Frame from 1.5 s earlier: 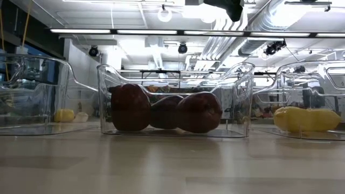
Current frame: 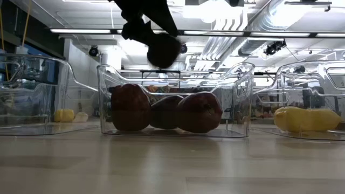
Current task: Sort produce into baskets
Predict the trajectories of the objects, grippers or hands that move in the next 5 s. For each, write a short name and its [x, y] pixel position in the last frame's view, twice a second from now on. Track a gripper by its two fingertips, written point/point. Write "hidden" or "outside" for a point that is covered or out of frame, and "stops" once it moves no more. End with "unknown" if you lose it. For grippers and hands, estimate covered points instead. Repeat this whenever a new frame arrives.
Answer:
dark red apple: [163, 51] [167, 75] [170, 100] [172, 114] stops
dark red apple: [199, 113] [204, 112] [209, 112] [212, 112] stops
robot's left gripper: [164, 49]/[177, 35] outside outside [145, 25]/[154, 13] [138, 45]/[152, 34] [138, 45]/[151, 34] [135, 48]/[148, 38] stops
robot's right gripper: outside outside outside/[218, 7] [178, 45]/[190, 66] [170, 89]/[182, 100] [164, 98]/[176, 104] [171, 106]/[172, 107] [175, 108]/[175, 108] [179, 113]/[179, 113] [191, 106]/[191, 106] [184, 106]/[184, 106]

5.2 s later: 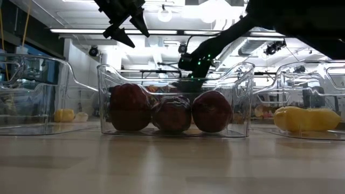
orange fruit: hidden hidden hidden hidden hidden hidden hidden hidden [222, 92] [251, 72] [289, 72]
robot's left gripper: [135, 48]/[148, 38] [135, 48]/[148, 38] [135, 48]/[148, 38] [134, 48]/[147, 39] [134, 48]/[148, 38] [135, 48]/[148, 38] [135, 48]/[148, 38] [135, 48]/[148, 38] [135, 48]/[148, 38] [145, 41]/[155, 29] [148, 38]/[157, 25]
robot's right gripper: [184, 110]/[184, 110] [194, 117]/[194, 117] [198, 114]/[198, 114] [195, 93]/[195, 93] [214, 92]/[214, 92] [200, 85]/[200, 85] [199, 100]/[213, 103] [198, 119]/[216, 120] [209, 116]/[217, 117] [237, 67]/[244, 73] [274, 78]/[290, 87]

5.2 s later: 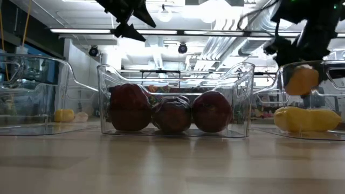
orange fruit: [302, 81] [285, 77] [281, 79] [280, 94] [280, 112] [281, 117] [279, 117] [279, 117] stops
yellow lemon: [293, 120] [293, 120] [293, 120] [295, 120] [298, 120] [300, 120] [299, 120] [299, 120] [298, 120] [296, 120] [294, 120]
robot's left gripper: [145, 41]/[155, 28] [145, 42]/[155, 29] [143, 43]/[154, 30] [142, 44]/[153, 31] [140, 43]/[152, 30] [97, 80]/[113, 80] [81, 96]/[100, 99] [66, 102]/[89, 104] [55, 108]/[78, 111] [53, 115]/[75, 118] [61, 110]/[81, 112]
robot's right gripper: [282, 90]/[302, 98] [265, 83]/[282, 94] [261, 81]/[278, 93] [263, 80]/[280, 93] [258, 77]/[283, 96] [247, 73]/[267, 91] [247, 74]/[265, 91] [248, 75]/[264, 91] [249, 75]/[263, 90] [250, 76]/[262, 90] [250, 78]/[262, 90]

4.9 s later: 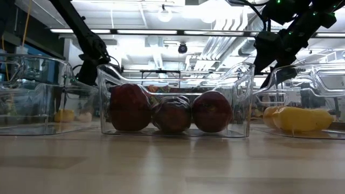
yellow lemon: [64, 115] [64, 115] [64, 115] [71, 103] [108, 57] [181, 20] [251, 25] [280, 44] [275, 98] [283, 113] [286, 119]
yellow lemon: [294, 120] [294, 120] [294, 120] [293, 120] [290, 119] [291, 119] [291, 119] [291, 119] [291, 119] [308, 120] [314, 120]
robot's left gripper: [60, 113]/[80, 115] [56, 108]/[76, 110] [51, 117]/[70, 118] [63, 105]/[71, 106] [116, 63]/[123, 59] [178, 29]/[181, 17] [248, 32]/[253, 23] [276, 47]/[284, 40] [267, 53]/[282, 41] [214, 38]/[222, 23] [72, 14]/outside
robot's right gripper: [250, 78]/[262, 89] [251, 78]/[261, 89] [251, 78]/[261, 89] [250, 78]/[262, 90] [241, 74]/[259, 87] outside/[221, 23] outside/[221, 9] outside/[220, 15] outside/[222, 11] outside/[231, 0] outside/[229, 24]

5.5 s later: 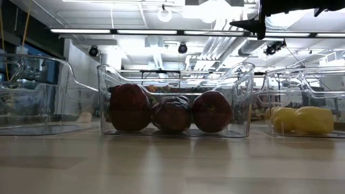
orange fruit: hidden hidden hidden hidden hidden hidden hidden hidden hidden [93, 1] [186, 27]
robot's left gripper: outside outside outside outside outside outside outside outside outside outside [210, 40]/[219, 21]
robot's right gripper: outside/[229, 23] outside/[229, 25] [227, 0]/[229, 28] [227, 2]/[229, 29] [227, 13]/[232, 39] [228, 12]/[232, 39] [228, 12]/[232, 39] [228, 15]/[233, 42] [228, 15]/[233, 42] outside/[228, 23] outside/[228, 1]

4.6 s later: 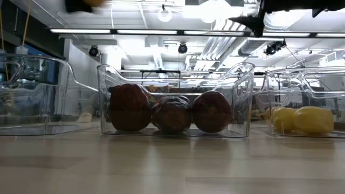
orange fruit: [277, 117] [277, 117] [277, 117] [277, 117] [277, 117] [270, 116] stops
orange fruit: [93, 1] [201, 31] [244, 39] [251, 40] [269, 93] [281, 117] stops
robot's left gripper: [95, 10]/outside [218, 46]/[227, 28] [253, 57]/[269, 43] [252, 50]/[267, 36] [247, 45]/[267, 32] [218, 48]/[230, 33] [168, 28]/outside [141, 23]/outside [142, 28]/[149, 1] stops
robot's right gripper: outside/[227, 18] outside/[228, 2] outside/[228, 2] outside/[228, 2] outside/[228, 2] outside/[228, 4] outside/[221, 8] outside outside outside outside

